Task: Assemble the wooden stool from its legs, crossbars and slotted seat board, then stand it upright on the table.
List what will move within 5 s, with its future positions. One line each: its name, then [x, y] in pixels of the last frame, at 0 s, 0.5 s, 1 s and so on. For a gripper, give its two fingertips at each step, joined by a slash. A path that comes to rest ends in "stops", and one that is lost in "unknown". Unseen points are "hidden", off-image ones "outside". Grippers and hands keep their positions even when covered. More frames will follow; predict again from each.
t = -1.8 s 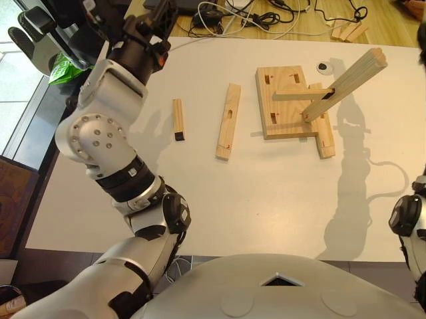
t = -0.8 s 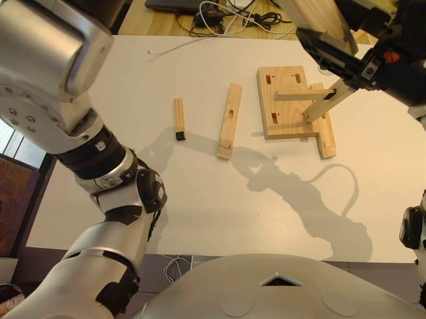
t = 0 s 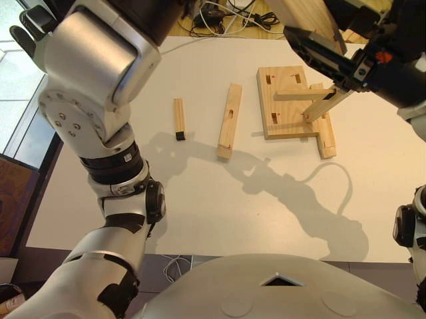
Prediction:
slotted wooden seat board: [287, 102] [287, 102] [287, 102] [287, 102] [287, 102] [287, 102] [287, 102] [284, 103] [279, 103] stops
wooden stool leg: [347, 85] [347, 85] [347, 85] [347, 85] [347, 85] [347, 85] [347, 85] [337, 87] [325, 90] [320, 91] [315, 92]
wooden crossbar with black tip: [304, 95] [304, 95] [304, 95] [304, 95] [304, 95] [304, 95] [304, 95] [294, 95] [283, 94] [278, 94] [274, 93]
wooden stool leg: [296, 7] [300, 7] [296, 8] [296, 8] hidden [178, 10] [201, 37] [209, 49] [203, 60] [187, 72] [203, 71]
left gripper: outside outside outside outside outside outside [177, 0]/[202, 0] [191, 17]/[215, 16] [184, 35]/[205, 32] [169, 54]/[187, 49] [185, 54]/[201, 48]
right gripper: [284, 28]/[319, 0] [285, 25]/[323, 0] [282, 28]/[318, 0] [282, 27]/[319, 0] outside outside [360, 90]/[394, 82] [333, 100]/[362, 88] [324, 100]/[351, 86] [320, 97]/[347, 83] [317, 94]/[343, 78]

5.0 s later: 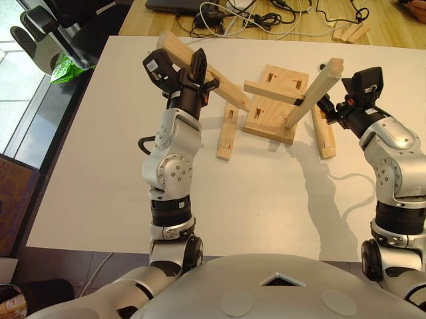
wooden stool leg: [203, 71] [213, 73] [223, 74] [228, 75] [230, 76] [233, 76] [235, 73] [243, 73] [241, 75] stops
left gripper: [185, 54]/[201, 48] [197, 56]/[215, 50] [208, 57]/[229, 53] [214, 58]/[235, 54] [216, 60]/[237, 56] [221, 61]/[242, 58] [224, 58]/[244, 56] [232, 57]/[253, 56] [226, 54]/[252, 53] [217, 30]/[247, 30] [221, 32]/[249, 32]
right gripper: [317, 94]/[343, 78] [321, 85]/[347, 72] [324, 76]/[352, 66] [329, 67]/[357, 57] [329, 63]/[358, 52] [335, 51]/[366, 39] [351, 24]/[386, 10] [346, 3]/[386, 0] [343, 4]/[383, 0] [340, 5]/[381, 0] outside

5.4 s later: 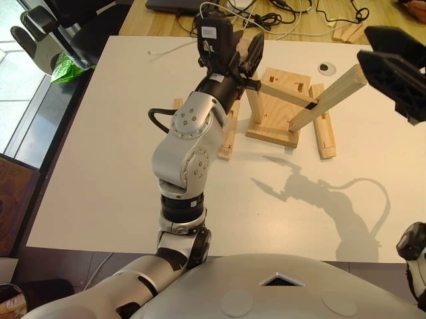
wooden stool leg: [329, 98] [329, 98] [329, 98] [330, 95] [337, 85] stops
wooden crossbar with black tip: [287, 95] [287, 95] [287, 95] [289, 94] [296, 90] [296, 90] [295, 91] [294, 92] [293, 92] stops
left gripper: [238, 31]/[262, 32] [232, 20]/[257, 19] [228, 10]/[253, 8] [216, 0]/[238, 0] [200, 6]/[210, 5] [195, 31]/[201, 29] [220, 42]/[226, 40] [230, 44]/[235, 43] [238, 41]/[244, 41] [236, 37]/[241, 35] [235, 35]/[241, 33]
right gripper: [358, 53]/[366, 28] [295, 157]/[307, 133] [276, 173]/[286, 159] [287, 154]/[292, 150] [298, 133]/[302, 130] [286, 99]/[289, 97] [296, 62]/[300, 61] [286, 80]/[290, 78] [286, 76]/[290, 75] [281, 80]/[285, 78] [280, 81]/[284, 80]

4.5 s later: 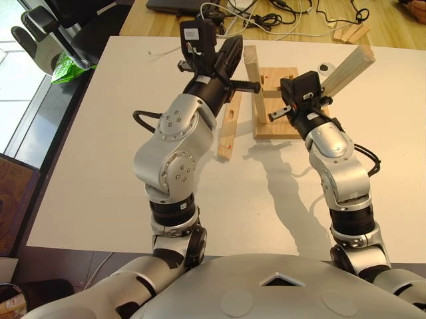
slotted wooden seat board: [279, 103] [279, 103] [279, 104] [280, 102] [280, 102] [278, 101] [272, 100] [265, 99] [263, 101] [265, 113] [264, 123]
wooden stool leg: [335, 83] [334, 83] [333, 83] [335, 82] [335, 82] [335, 80] [330, 70] [325, 61] [324, 58] [326, 61] [326, 64]
wooden crossbar with black tip: [291, 93] [291, 93] [290, 93] [292, 91] [292, 91] [292, 90] [292, 87] [293, 83] [296, 83] [309, 91] [315, 97]
wooden stool leg: [256, 84] [256, 83] [256, 83] [257, 80] [256, 80] [258, 81] [264, 83] [270, 86] [280, 92] [309, 113] [321, 118]
wooden stool leg: [229, 122] [229, 122] [229, 122] [229, 122] [229, 122] [229, 122] [229, 121] [230, 121] [231, 121] [229, 127] [221, 146]
left gripper: [236, 37]/[241, 35] [235, 35]/[241, 33] [234, 33]/[240, 32] [234, 33]/[239, 32] [233, 32]/[238, 31] outside outside outside outside [297, 68]/[300, 70] [231, 8]/[236, 10]
right gripper: [281, 80]/[285, 78] [280, 81]/[284, 80] [280, 83]/[284, 82] [293, 46]/[297, 45] [285, 75]/[289, 73] [288, 64]/[292, 62] [294, 57]/[298, 56] [300, 50]/[304, 49] [326, 39]/[330, 38] [377, 26]/[381, 25] [344, 102]/[346, 98]

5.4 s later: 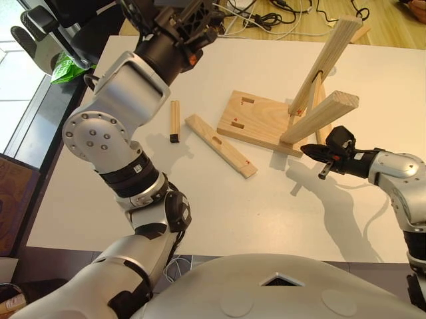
slotted wooden seat board: [264, 123] [264, 123] [274, 122] [275, 121] [278, 118] [274, 116] [271, 114] [264, 109] [266, 108] [257, 111] [257, 111]
wooden stool leg: [326, 64] [325, 64] [343, 80] [346, 81] [338, 104] [330, 105] [327, 103] [321, 90] [317, 86] [301, 100] [301, 100]
wooden crossbar with black tip: [315, 97] [313, 97] [317, 106] [318, 105] [290, 114] [283, 111] [280, 109] [278, 102] [272, 100] [258, 104] [258, 104]
wooden stool leg: [321, 118] [319, 118] [301, 124] [298, 121] [253, 106] [242, 97] [240, 95] [238, 95] [232, 94] [217, 89] [217, 89]
left gripper: [208, 0]/[213, 0] [202, 0]/[207, 1] [200, 3]/[206, 4] [199, 0]/[205, 0] [210, 0]/[216, 0] outside outside outside [280, 36]/[284, 39] outside outside
right gripper: [301, 149]/[302, 146] [313, 146]/[315, 144] [283, 154]/[284, 152] [309, 140]/[310, 138] [276, 147]/[277, 144] [269, 141]/[270, 138] [268, 138]/[270, 136] [269, 135]/[270, 132] [270, 136]/[272, 133] [278, 122]/[280, 119] outside

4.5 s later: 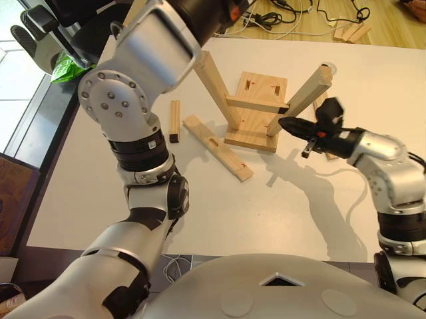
wooden stool leg: [301, 100] [301, 100] [301, 100] [301, 100] [301, 100] [303, 97] [305, 95] [304, 95] [304, 96] [304, 97] [314, 76]
wooden crossbar with black tip: [258, 104] [258, 104] [258, 104] [258, 104] [258, 104] [260, 102] [262, 101] [262, 99] [262, 99] [262, 99] [281, 93]
wooden stool leg: [217, 89] [217, 89] [217, 89] [217, 89] [217, 88] [221, 87] [224, 85] [223, 84] [223, 84] [223, 83] [251, 95]
left gripper: outside outside outside outside [210, 0]/[216, 0] [219, 14]/[224, 15] [225, 24]/[231, 26] [222, 13]/[228, 15] [215, 2]/[221, 2] [203, 0]/[209, 0] [183, 0]/[189, 0]
right gripper: [278, 122]/[280, 119] outside outside outside outside outside outside [273, 72]/[276, 69] [262, 128]/[264, 125] [266, 141]/[268, 138] [288, 121]/[290, 119]

